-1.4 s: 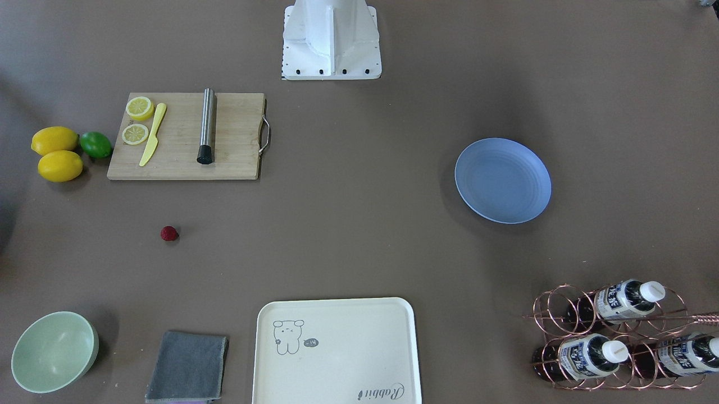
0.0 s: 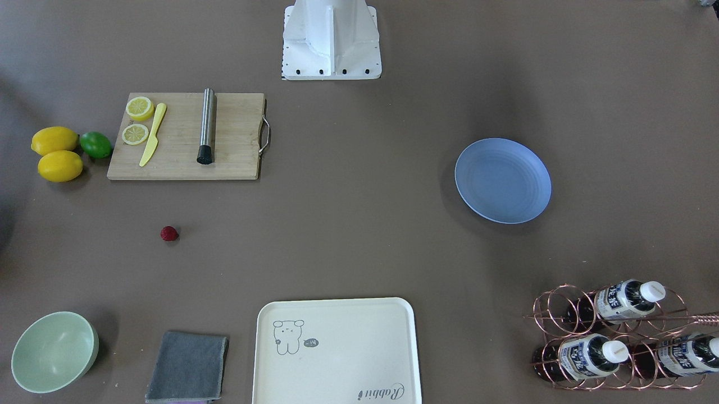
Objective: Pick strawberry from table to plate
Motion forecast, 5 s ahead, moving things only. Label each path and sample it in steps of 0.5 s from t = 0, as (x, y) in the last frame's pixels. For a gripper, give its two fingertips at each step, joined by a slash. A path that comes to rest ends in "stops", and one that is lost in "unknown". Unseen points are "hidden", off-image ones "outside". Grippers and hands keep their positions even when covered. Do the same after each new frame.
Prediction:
robot's left gripper: outside outside outside outside outside outside outside outside outside (694, 159)/(655, 152) (611, 172)/(577, 167)

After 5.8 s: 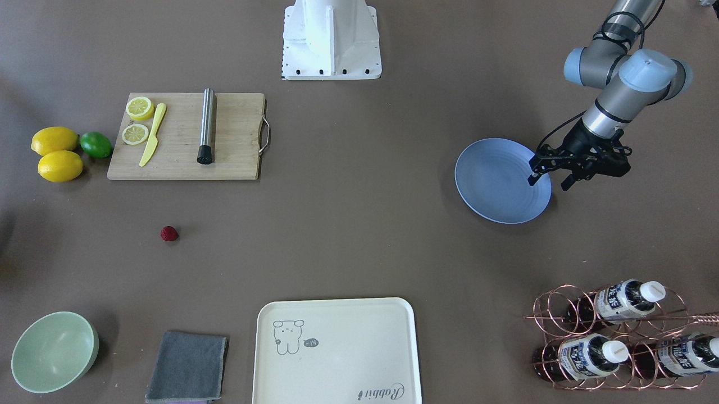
blue plate: (503, 181) (499, 181) (480, 179) (424, 171) (368, 164) (335, 162) (329, 166) (322, 169) stops
robot's left gripper: (561, 188)/(530, 183) (545, 191)/(532, 189) (538, 186)/(536, 185) (525, 174)/(523, 174) (436, 168)/(434, 167) (372, 159)/(370, 159) (366, 166)/(364, 166) (379, 166)/(356, 165) (387, 167)/(354, 166) (391, 172)/(358, 170) (393, 174)/(359, 171)
robot's right gripper: outside outside outside (13, 218)/outside (98, 218)/(50, 221) (147, 220)/(102, 222) (160, 217)/(117, 218) (168, 216)/(125, 218) (172, 229)/(131, 232) (183, 235)/(142, 237) (183, 235)/(151, 237)

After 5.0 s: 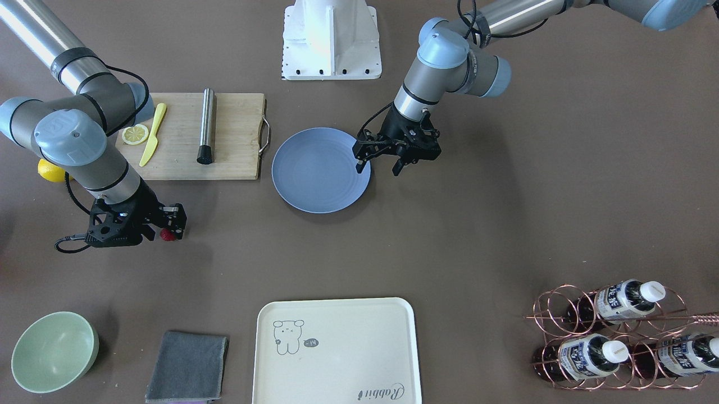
red strawberry: (169, 233) (163, 229) (158, 225) (206, 203) (254, 181) (282, 172) (303, 169) (320, 167) stops
robot's left gripper: (393, 174)/(359, 171) (392, 174)/(359, 171) (415, 188)/(382, 184) (488, 221)/(450, 214) (567, 230)/(528, 225) (625, 222)/(584, 214) (663, 223)/(619, 215) (671, 225)/(626, 217) (675, 226)/(629, 218) (674, 228)/(628, 220) (695, 227)/(647, 221)
robot's right gripper: (184, 235)/(149, 236) (173, 237)/(159, 238) (167, 227)/(152, 228) (199, 206)/(183, 207) (259, 186)/(244, 188) (304, 164)/(290, 166) (316, 166)/(303, 167) (328, 170)/(315, 171) (326, 174)/(311, 175) (333, 175)/(296, 178) (303, 168)/(260, 168)

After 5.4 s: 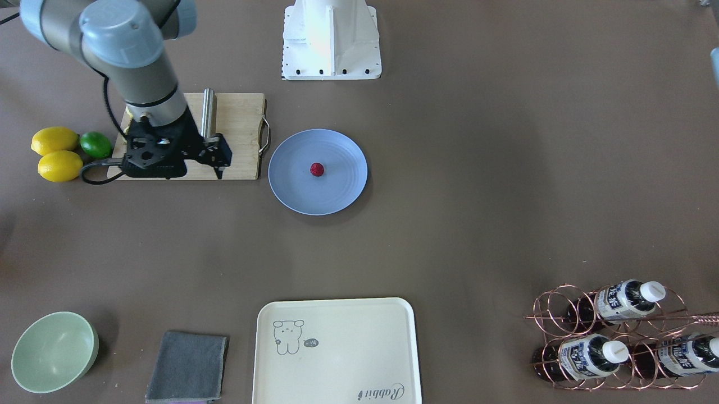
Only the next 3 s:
robot's right gripper: (218, 177)/(171, 177) (58, 181)/(5, 183) outside outside outside stops

